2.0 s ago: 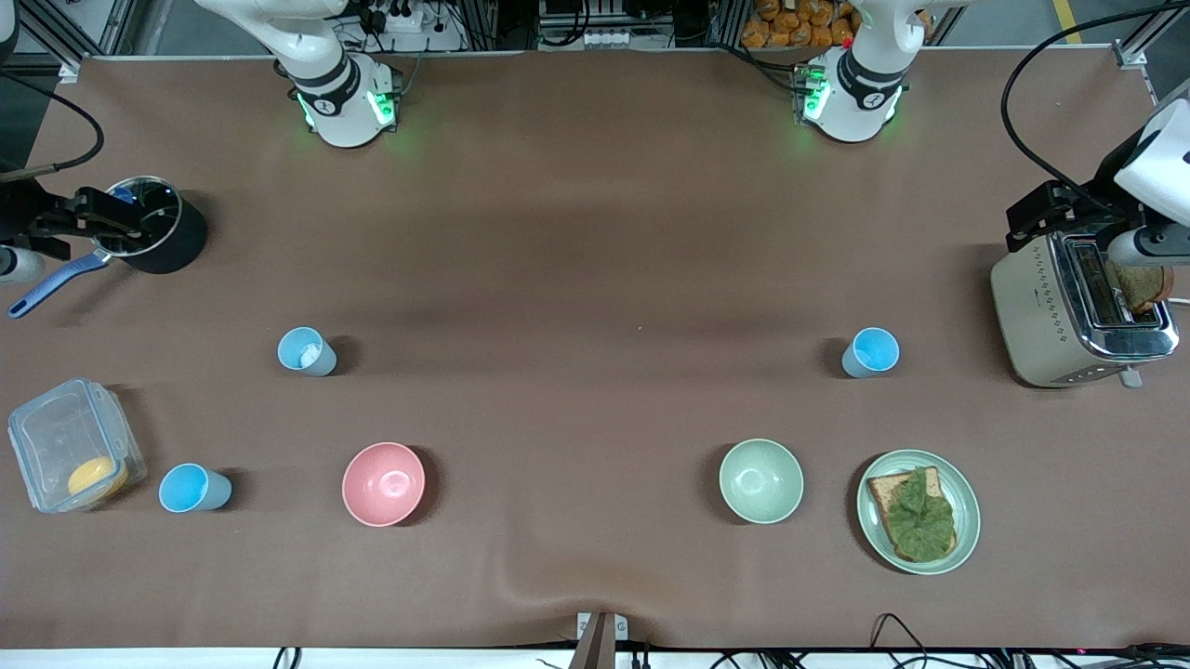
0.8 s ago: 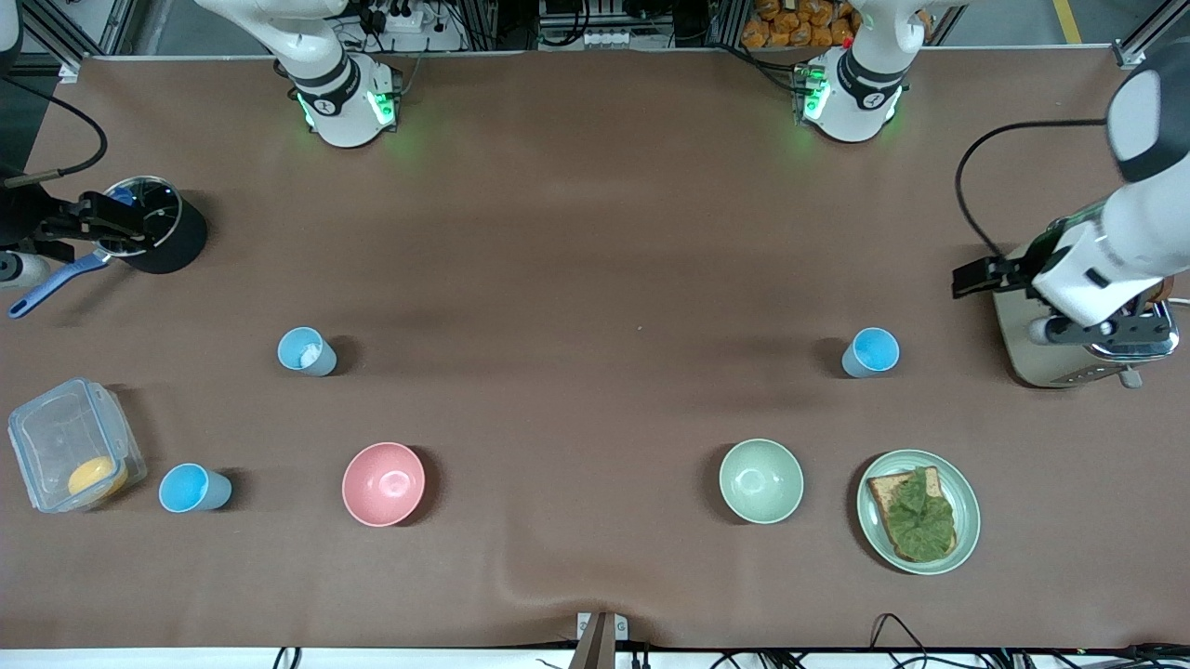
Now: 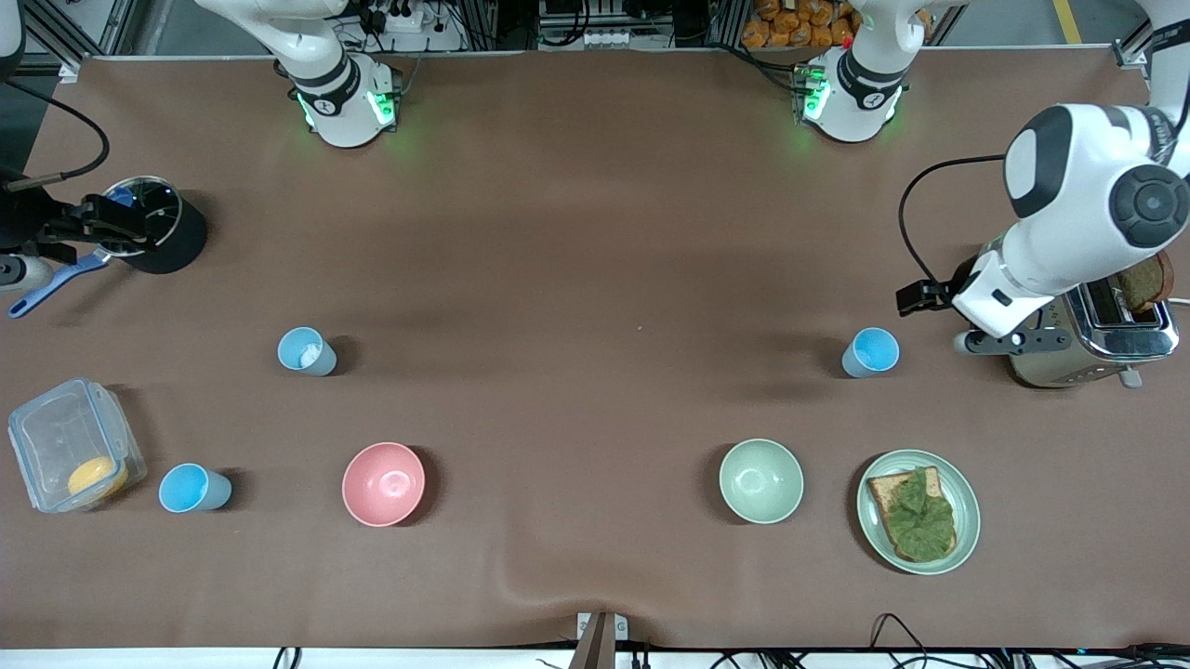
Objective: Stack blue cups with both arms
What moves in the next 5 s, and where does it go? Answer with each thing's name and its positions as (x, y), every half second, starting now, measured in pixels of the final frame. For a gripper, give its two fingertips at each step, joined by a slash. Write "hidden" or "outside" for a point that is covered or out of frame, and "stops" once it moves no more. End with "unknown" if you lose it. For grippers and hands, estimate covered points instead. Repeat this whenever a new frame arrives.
bright blue cup: (870, 353) (870, 353) (870, 353) (870, 353) (870, 353) (870, 353) (870, 353) (870, 353) (867, 353) (888, 366) (905, 360)
robot's left gripper: (903, 312)/(961, 310) (888, 323)/(943, 321) (885, 337)/(937, 334) (882, 346)/(934, 343) (875, 347)/(926, 345) (869, 348)/(918, 346) (868, 349)/(907, 348) (871, 353)/(896, 352) (883, 355)/(885, 355) (905, 367)/(907, 367) (923, 366)/(925, 366)
robot's right gripper: (78, 257)/(151, 245) (78, 257)/(151, 245) (79, 257)/(152, 245) (79, 257)/(152, 245) (92, 266)/(164, 254) (182, 317)/(245, 305) (227, 352)/(283, 342) (231, 363)/(283, 355) (239, 358)/(288, 352) (247, 356)/(295, 349) (266, 354)/(294, 349)

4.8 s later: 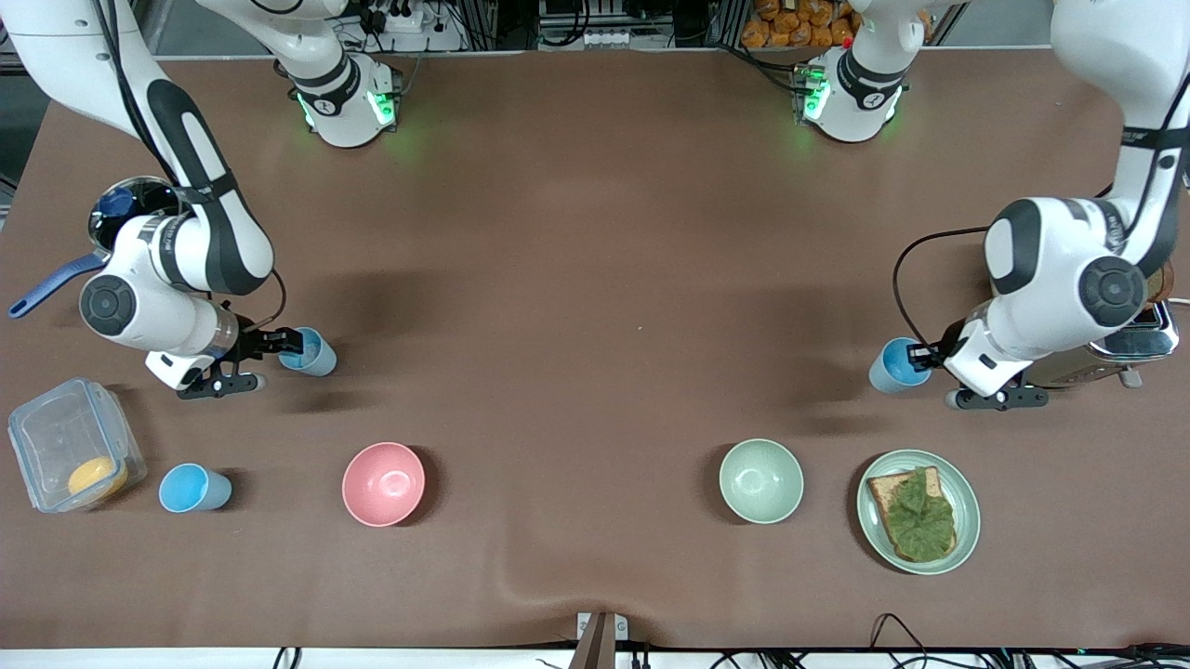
pale blue cup: (307, 351) (308, 351) (320, 349) (407, 341) (525, 311) (552, 315) (571, 318) stops
bright blue cup: (900, 364) (918, 352) (964, 318) (976, 294) (959, 293) (906, 282) (844, 275) (733, 293) (643, 302) (610, 297) (571, 310)
robot's left gripper: (916, 367)/(918, 367) (937, 355)/(938, 355) (990, 319)/(992, 319) (999, 297)/(1001, 297) (987, 296)/(989, 296) (931, 288)/(933, 288) (874, 281)/(876, 281) (763, 294)/(765, 294) (641, 305)/(642, 305) (620, 295)/(621, 295) (602, 293)/(603, 294)
robot's right gripper: (257, 354)/(298, 348) (285, 353)/(290, 352) (294, 354)/(296, 354) (388, 345)/(389, 344) (504, 310)/(506, 310) (547, 311)/(549, 311) (545, 314)/(555, 316) (497, 314)/(542, 323) (382, 324)/(438, 336) (254, 293)/(315, 296) (137, 266)/(202, 263)

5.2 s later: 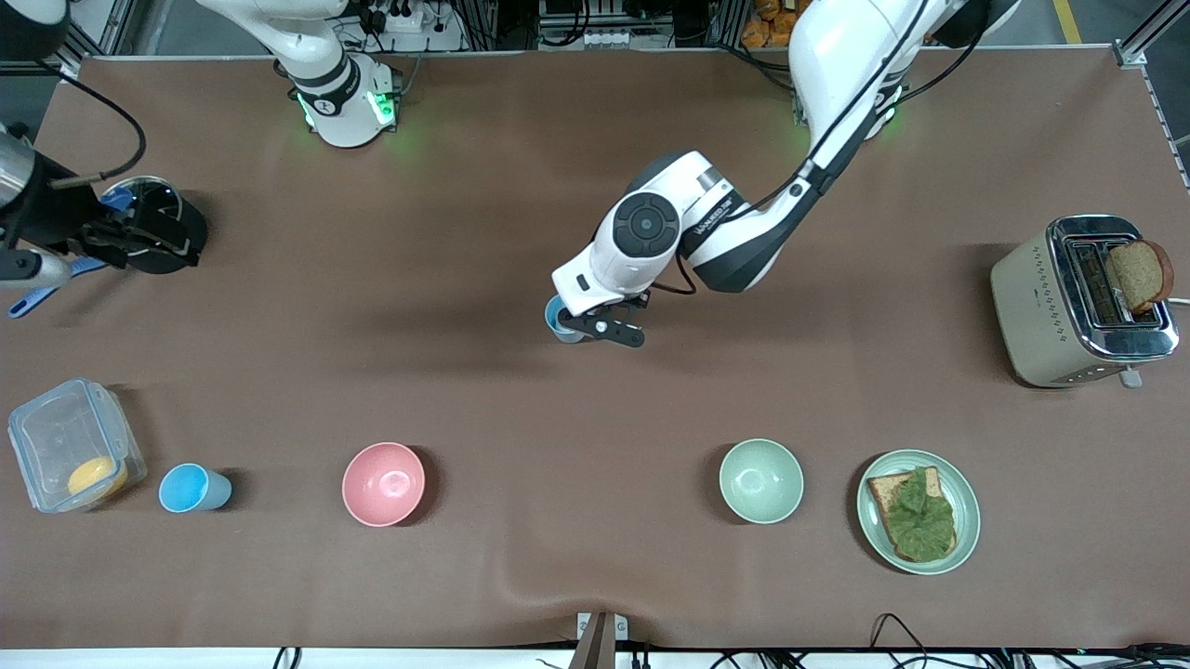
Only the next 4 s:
robot's left gripper: (598, 298)/(600, 298) (589, 298)/(591, 299) (583, 305)/(585, 306) (571, 312)/(601, 321) (636, 338)/(697, 346) (758, 328)/(828, 324) (879, 323)/(951, 309) (918, 308)/(995, 300) (962, 281)/(1042, 275)
robot's right gripper: (129, 263)/(195, 260) (90, 242)/(163, 240) (40, 244)/(118, 247) (56, 248)/(134, 249) (61, 250)/(139, 250) (111, 259)/(184, 254) (146, 268)/(216, 263) stops

